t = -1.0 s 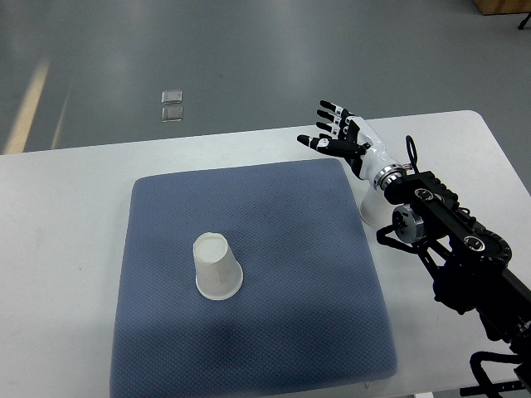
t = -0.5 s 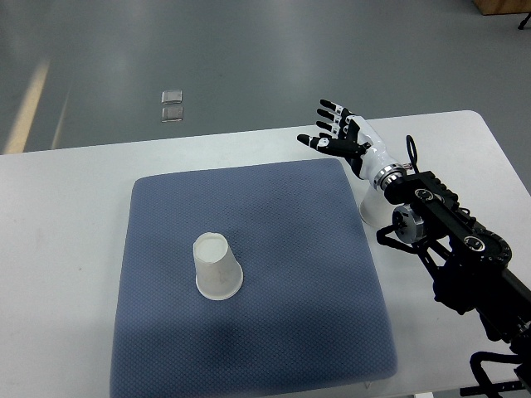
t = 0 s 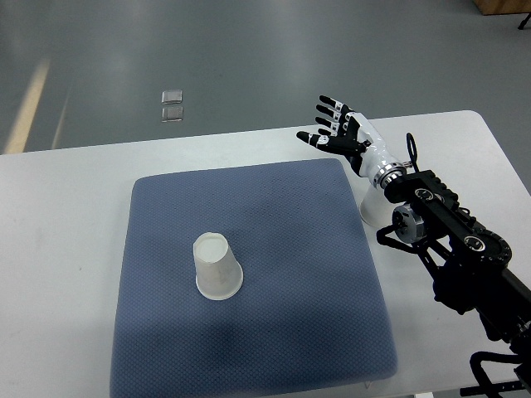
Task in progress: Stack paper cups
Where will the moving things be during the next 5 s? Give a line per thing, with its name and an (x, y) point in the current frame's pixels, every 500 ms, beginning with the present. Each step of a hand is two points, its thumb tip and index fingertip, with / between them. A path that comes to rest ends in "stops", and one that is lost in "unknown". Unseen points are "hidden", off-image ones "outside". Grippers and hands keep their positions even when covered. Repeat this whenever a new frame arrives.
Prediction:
white paper cup: (381, 201) (381, 201) (381, 201) (381, 201) (381, 201) (381, 200) (381, 200) (382, 199) (346, 159) (265, 143) (208, 183)
five-fingered robot hand: (297, 134)/(320, 98) (315, 134)/(328, 87) (334, 134)/(336, 77) (359, 177)/(333, 123) (384, 200)/(346, 154) (388, 201)/(354, 164) (387, 199)/(360, 170) (386, 196)/(365, 176) (356, 156)/(333, 136) (280, 137)/(248, 116) (222, 176)/(184, 160)

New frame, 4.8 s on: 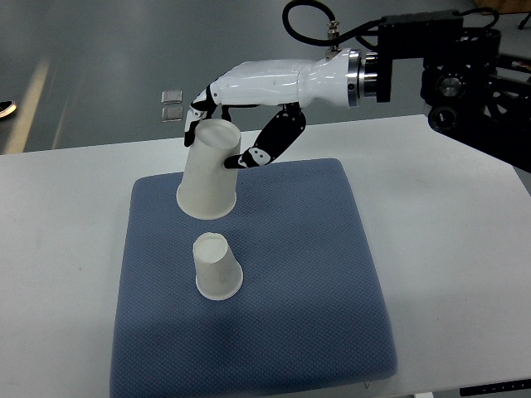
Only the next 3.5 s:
white paper cup: (209, 171) (207, 202) (205, 229) (206, 236) (206, 243) (209, 251) (217, 262) (217, 262)
five-fingered robot hand: (225, 163)/(187, 145) (218, 196)/(181, 183) (214, 224)/(175, 215) (216, 231)/(172, 221) (217, 239)/(168, 226) (220, 243)/(162, 223) (235, 215)/(170, 174) (281, 131)/(276, 84)

